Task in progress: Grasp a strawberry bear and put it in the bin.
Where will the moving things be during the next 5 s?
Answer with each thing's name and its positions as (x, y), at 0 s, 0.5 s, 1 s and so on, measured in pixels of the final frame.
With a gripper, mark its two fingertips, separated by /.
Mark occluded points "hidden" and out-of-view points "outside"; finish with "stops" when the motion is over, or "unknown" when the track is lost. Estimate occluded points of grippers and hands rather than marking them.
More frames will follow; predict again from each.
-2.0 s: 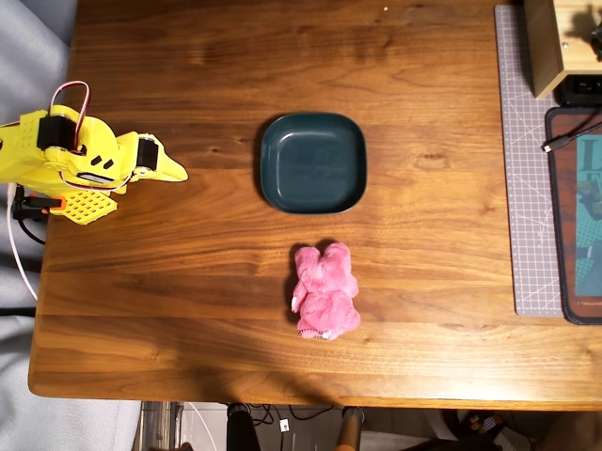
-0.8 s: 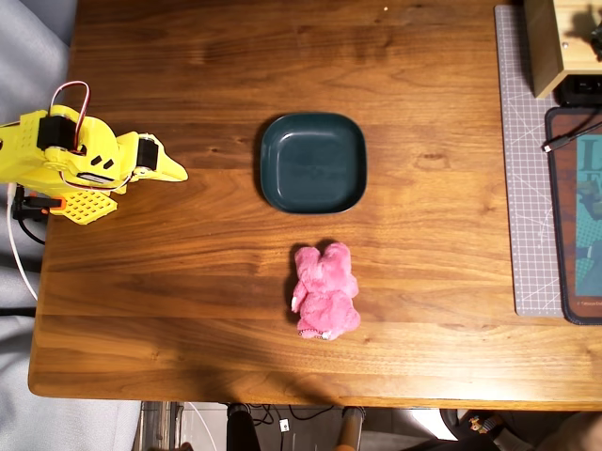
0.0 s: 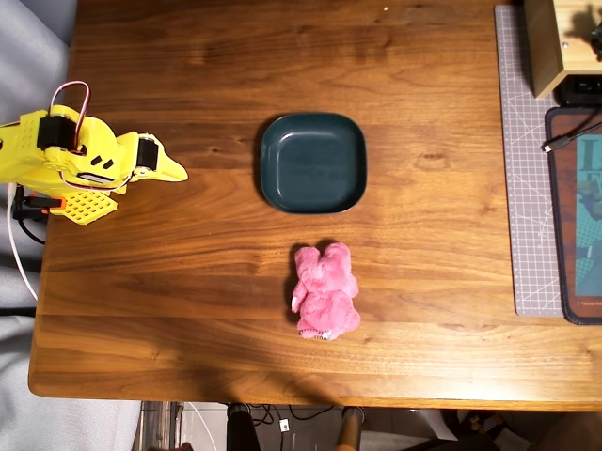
yellow robot gripper: (186, 177)/(182, 179) (186, 177)/(182, 179) (202, 188)/(190, 193) (221, 200)/(195, 202) (269, 247)/(233, 240) (330, 237)/(289, 231) (354, 269)/(304, 259) (344, 312)/(297, 295) (348, 310)/(301, 294) (352, 308)/(304, 292) (353, 311)/(305, 295)

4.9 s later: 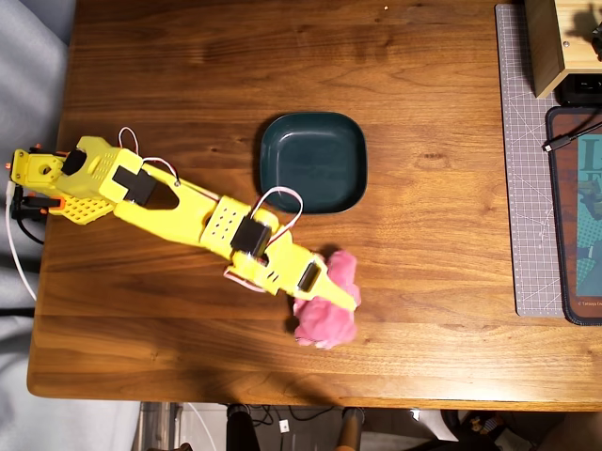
pink plush bear: (327, 300) (333, 298) (334, 298) (332, 297) (327, 296) (316, 288) (318, 264) (321, 241) (325, 172) (324, 159) (304, 161)
yellow robot gripper: (355, 306)/(307, 291) (348, 323)/(302, 304) (348, 319)/(305, 301) (355, 301)/(311, 289) (343, 298)/(308, 289) (325, 289)/(302, 284) (326, 265)/(304, 261) (328, 242)/(305, 239) (327, 169)/(302, 169) (329, 155)/(304, 155) (310, 158)/(287, 157)

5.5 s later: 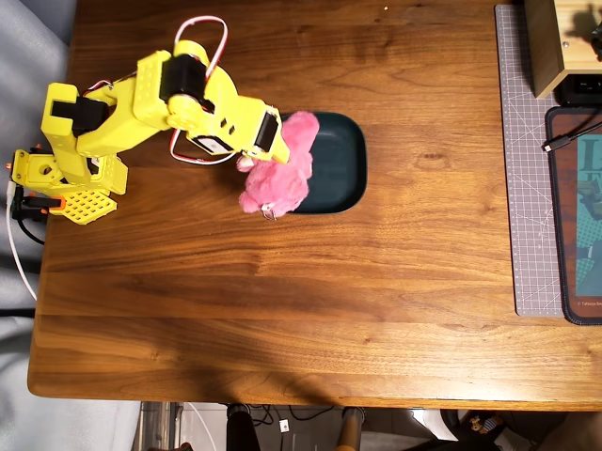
pink plush bear: (278, 163) (294, 139) (306, 136) (305, 149) (300, 163) stops
yellow robot gripper: (287, 162)/(265, 159) (302, 135)/(279, 135) (317, 131)/(286, 130) (301, 130)/(268, 129) (278, 127)/(245, 126) (201, 148)/(188, 153) (206, 176)/(181, 180) (200, 180)/(182, 181) (196, 177)/(182, 179) stops

